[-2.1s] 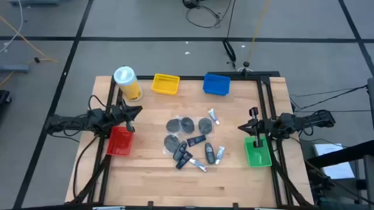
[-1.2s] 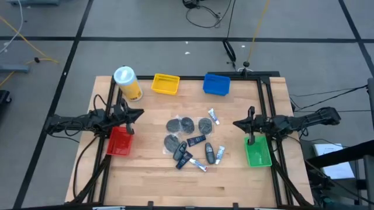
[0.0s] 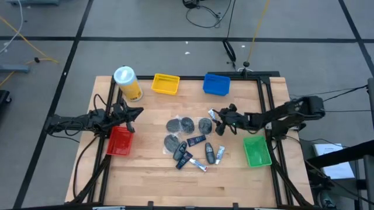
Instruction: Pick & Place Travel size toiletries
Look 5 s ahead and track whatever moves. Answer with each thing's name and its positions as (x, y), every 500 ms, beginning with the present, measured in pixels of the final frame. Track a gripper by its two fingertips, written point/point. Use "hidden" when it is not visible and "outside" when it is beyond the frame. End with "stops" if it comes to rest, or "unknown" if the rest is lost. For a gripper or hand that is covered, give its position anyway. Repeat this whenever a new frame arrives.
small white and blue tube: (214, 116) (212, 105) (214, 88) (216, 82) stops
wrapped round grey pad: (187, 125) (187, 125) (187, 125) (187, 125) (187, 125) (187, 125) hidden hidden hidden (165, 78) (166, 80)
robot's left gripper: (144, 108)/(144, 109) (144, 109)/(144, 109) (144, 109)/(144, 110) (144, 110)/(145, 110) (147, 112)/(147, 112) (170, 112)/(171, 118) (189, 124)/(185, 133) (187, 126)/(187, 126) (183, 93)/(183, 93) (169, 73)/(169, 73) (168, 75)/(168, 75)
robot's right gripper: (211, 119)/(215, 113) (214, 112)/(215, 111) (215, 84)/(215, 83) (216, 84)/(219, 80) (209, 119)/(212, 112) (213, 118)/(216, 111) (213, 121)/(215, 114) (213, 122)/(215, 115) (213, 125)/(215, 117) stops

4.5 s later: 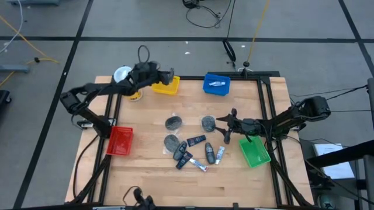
small white and blue tube: (220, 155) (220, 155) (220, 155) (220, 155) (220, 155) (221, 148) (222, 139) (218, 91) (216, 83) (217, 89) (217, 89)
robot's left gripper: (169, 73)/(169, 73) (168, 75)/(168, 75) (161, 77)/(165, 77) (171, 86)/(174, 92) (184, 119)/(185, 126) (176, 115)/(179, 121) (174, 112)/(177, 118) (175, 111)/(178, 117) (175, 112)/(178, 119) (175, 116)/(178, 123) (179, 118)/(181, 124)
robot's right gripper: (213, 126)/(215, 119) (212, 126)/(214, 118) (213, 126)/(215, 119) (214, 144)/(213, 136) (223, 157)/(218, 148) (219, 154)/(217, 150) (222, 138)/(222, 137) (218, 88)/(218, 87) (215, 83)/(216, 81) (212, 115)/(211, 108) (210, 154)/(205, 144)

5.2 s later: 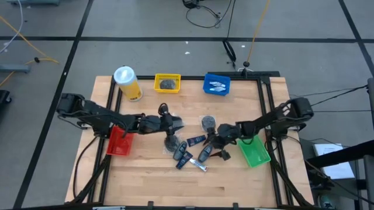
dark grey deodorant bottle: (205, 152) (206, 152) (232, 153) (250, 152) hidden hidden hidden (254, 151) stops
robot's left gripper: (182, 119)/(184, 126) (183, 120)/(185, 127) (184, 120)/(185, 127) (184, 119)/(186, 126) (184, 119)/(186, 126) (184, 119)/(186, 126) (185, 121)/(186, 128) (184, 127)/(184, 135) (194, 127)/(196, 137) (199, 131)/(202, 140) (199, 134)/(201, 141)
robot's right gripper: (208, 157)/(202, 146) (205, 156)/(202, 149) (233, 160)/(235, 154) (253, 154)/(260, 152) (249, 147)/(257, 144) (229, 152)/(233, 149) (223, 138)/(225, 136) (205, 135)/(206, 130) (213, 132)/(217, 124) stops

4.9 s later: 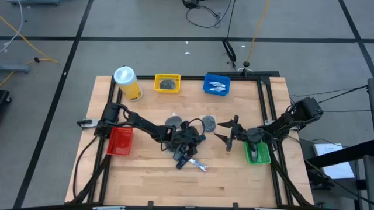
wrapped round grey pad: (174, 123) hidden hidden hidden (174, 123) (174, 123) hidden hidden (173, 118) (170, 107) (168, 85)
dark navy tube: (196, 140) (189, 133) hidden hidden hidden (123, 145) stops
robot's left gripper: (199, 134)/(201, 141) (197, 133)/(198, 136) (153, 129)/(155, 130) (118, 142)/(120, 143) (118, 141)/(124, 142) (126, 134)/(134, 136) (172, 120)/(176, 128) (180, 121)/(183, 131) (175, 118)/(178, 124) (177, 114)/(177, 114) (176, 84)/(176, 84)

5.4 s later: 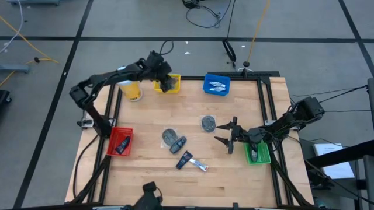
wrapped round grey pad: (209, 124) (209, 124) (209, 124) (209, 124) (208, 123) (207, 120) (205, 131) (205, 135) (207, 134) (207, 134) (175, 89)
robot's left gripper: (171, 78)/(171, 78) (168, 77)/(169, 79) (168, 70)/(172, 77) (191, 105)/(191, 112) (195, 115)/(196, 121) (196, 120)/(196, 126) (200, 131)/(199, 137) (202, 130)/(198, 143) (207, 129)/(205, 139) (205, 132)/(205, 134) (174, 95)/(174, 95)
robot's right gripper: (214, 136)/(216, 127) (214, 136)/(216, 127) (214, 137)/(216, 127) (207, 140)/(208, 130) (208, 132)/(207, 123) (208, 129)/(208, 127) (204, 137)/(204, 137) (211, 134)/(211, 134) (211, 134)/(211, 134) (211, 135)/(211, 134) (211, 134)/(211, 127)

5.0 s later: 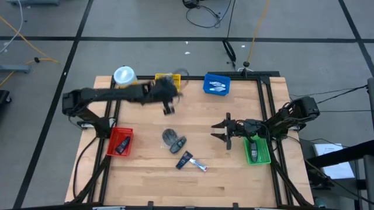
wrapped round grey pad: (175, 89) (172, 85) (170, 81) (170, 82) (171, 84) stops
wrapped round grey pad: (169, 137) (169, 137) (169, 137) (169, 137) (169, 137) (169, 137) (169, 137) (169, 137) (167, 137) (165, 138) (161, 137)
dark grey deodorant bottle: (178, 145) (178, 145) (178, 145) (178, 145) (178, 145) (178, 145) (178, 145) (178, 145) (174, 147) (170, 148) (168, 147)
robot's left gripper: (174, 95)/(174, 95) (166, 76)/(166, 77) (167, 78)/(169, 82) (165, 71)/(169, 76) (170, 77)/(170, 77) (174, 74)/(175, 75) (180, 106)/(180, 107) (170, 135)/(170, 136) (165, 140)/(166, 140) (165, 137)/(165, 137) (167, 136)/(167, 137)
robot's right gripper: (211, 134)/(211, 127) (211, 134)/(211, 128) (211, 134)/(211, 128) (211, 135)/(211, 129) (211, 135)/(211, 129) (212, 139)/(211, 133) (210, 146)/(209, 140) (193, 149)/(191, 138) (181, 156)/(176, 146) (180, 158)/(174, 147) (178, 157)/(174, 147)

